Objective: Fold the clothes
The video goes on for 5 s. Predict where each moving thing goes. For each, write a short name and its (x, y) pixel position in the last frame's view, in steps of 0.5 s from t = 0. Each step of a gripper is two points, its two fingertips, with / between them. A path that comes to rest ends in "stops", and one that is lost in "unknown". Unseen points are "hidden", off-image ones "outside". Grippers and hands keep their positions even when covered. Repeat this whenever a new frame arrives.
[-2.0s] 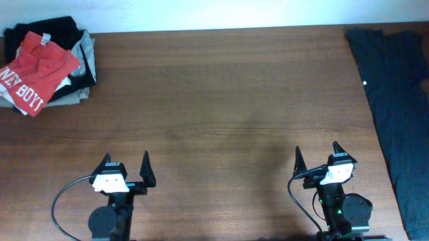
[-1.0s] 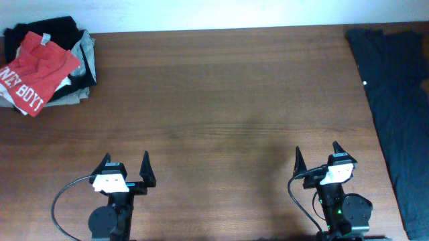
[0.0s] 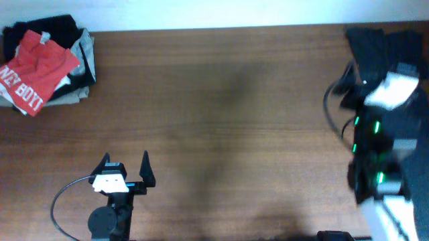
dark green T-shirt: (400, 117) (400, 117) (400, 117) (400, 117) (324, 115) (248, 113) (218, 112) stops
robot's right gripper: (351, 65)/(394, 76) (426, 59)/outside (409, 67)/outside (420, 76)/(421, 77) (395, 47)/(395, 47) (182, 93)/(182, 93) (268, 43)/(297, 47) (264, 58)/(281, 60) (270, 59)/(283, 59) (289, 63)/(289, 63) (314, 79)/(316, 80)

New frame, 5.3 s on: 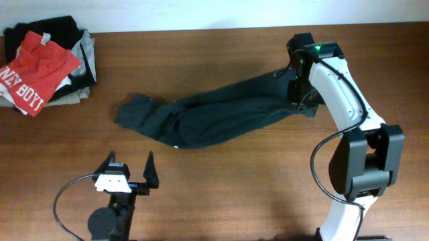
dark green T-shirt: (218, 112) (218, 112) (218, 112) (218, 112) (218, 112) (218, 112) (218, 112) (218, 112) (217, 115) (214, 117) (207, 122)
robot's left gripper: (114, 152)/(150, 153) (134, 123)/(167, 133) (144, 157)/(165, 136) (156, 142)/(162, 134) (160, 143)/(165, 136) (161, 148)/(170, 133) (166, 143)/(166, 143) (164, 141)/(165, 140) (149, 132)/(149, 132) (146, 138)/(146, 138) (146, 138)/(146, 138)
robot's right gripper: (306, 106)/(307, 106) (294, 107)/(295, 107) (287, 113)/(288, 113) (287, 113)/(287, 113) (286, 112)/(288, 113) (286, 113)/(288, 113) (286, 113)/(288, 114) (286, 113)/(288, 114) (300, 112)/(300, 113) (283, 126)/(295, 126) (283, 129)/(283, 129)

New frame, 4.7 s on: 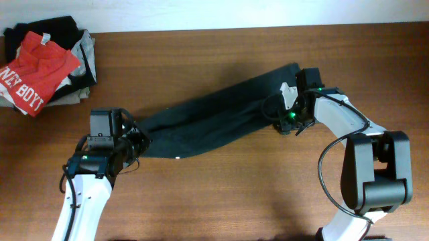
dark green T-shirt: (213, 117) (203, 125) (263, 147) (274, 149) (274, 146) (256, 117) (229, 52) (233, 89) (244, 109) (255, 130) (231, 140)
robot's left gripper: (146, 138)/(146, 138) (126, 132)/(126, 132) (68, 119)/(69, 118) (199, 164)/(228, 163) (221, 180)/(223, 180) (103, 131)/(103, 131) outside (108, 109)/(108, 109) (140, 176)/(166, 166) (164, 146)/(171, 143) (111, 155)/(111, 155)
robot's right gripper: (276, 126)/(287, 124) (305, 108)/(306, 108) (369, 82)/(369, 82) (370, 69)/(370, 69) (369, 71)/(369, 71) (377, 84)/(377, 84) outside (371, 109)/(371, 109) (388, 126)/(418, 155) (351, 122)/(375, 139) (352, 120)/(375, 136)

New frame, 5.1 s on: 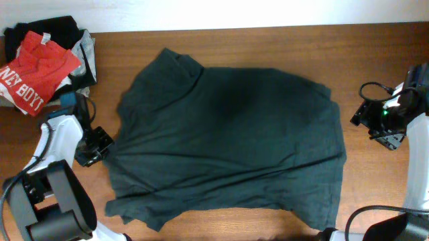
dark green T-shirt: (227, 141) (227, 141) (226, 140) (220, 134) (220, 134) (220, 134) (220, 134) (220, 134) (219, 128) (218, 122) (216, 115)
robot's left gripper: (104, 159)/(105, 158) (154, 97)/(156, 96) (146, 100)/(146, 100) (109, 83)/(117, 79) (77, 72)/(114, 55) (91, 182)/(128, 163) (106, 207)/(128, 182) (122, 198)/(124, 196) (123, 194)/(124, 193) (112, 158)/(112, 158) (117, 132)/(118, 131)
robot's right gripper: (352, 120)/(374, 136) (318, 108)/(318, 108) (314, 109)/(314, 109) (324, 69)/(333, 73) (342, 31)/(376, 49) (342, 136)/(376, 155) (331, 148)/(363, 168) (315, 182)/(338, 210) (312, 200)/(319, 213) (328, 168)/(328, 169) (319, 128)/(323, 132)

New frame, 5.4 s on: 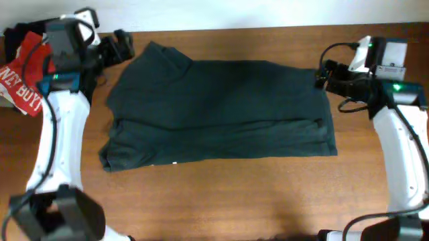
dark green T-shirt: (214, 109) (214, 109) (214, 109) (215, 112) (215, 120) (216, 129) (216, 132) (217, 132) (225, 132) (224, 131) (212, 132)
robot's left gripper: (97, 58)/(127, 47) (135, 57)/(159, 58) (146, 60)/(146, 60) (146, 61)/(146, 61) (142, 70)/(142, 70) (111, 104)/(111, 104) (115, 137)/(118, 137) (99, 128)/(128, 121) stops
robot's right gripper: (321, 71)/(352, 82) (284, 105)/(315, 109) (296, 68)/(328, 66) (297, 68)/(319, 68) (314, 62)/(314, 62) (348, 91)/(349, 91) (351, 112)/(354, 112) (328, 110)/(353, 119) (317, 133)/(317, 133) (285, 114)/(285, 114) (242, 110)/(266, 109)

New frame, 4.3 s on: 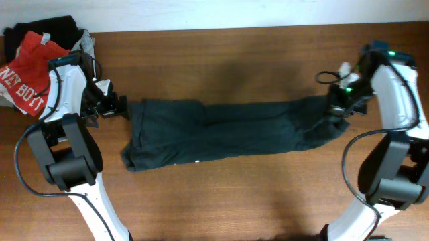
dark green T-shirt: (229, 131) (217, 132) (207, 132) (207, 132) (208, 132) (205, 130) (200, 127) stops
robot's left gripper: (101, 126)/(130, 119) (101, 126)/(130, 118) (101, 126)/(130, 118) (109, 120)/(134, 111) (155, 136)/(156, 136) (107, 115)/(108, 115) (195, 110)/(196, 110) (210, 118)/(226, 118) (174, 122)/(187, 119) (224, 133)/(224, 133) (194, 102)/(216, 103)
robot's right gripper: (328, 114)/(328, 114) (239, 120)/(254, 118) (246, 124)/(247, 124) (300, 69)/(329, 79) (327, 71)/(355, 85) stops

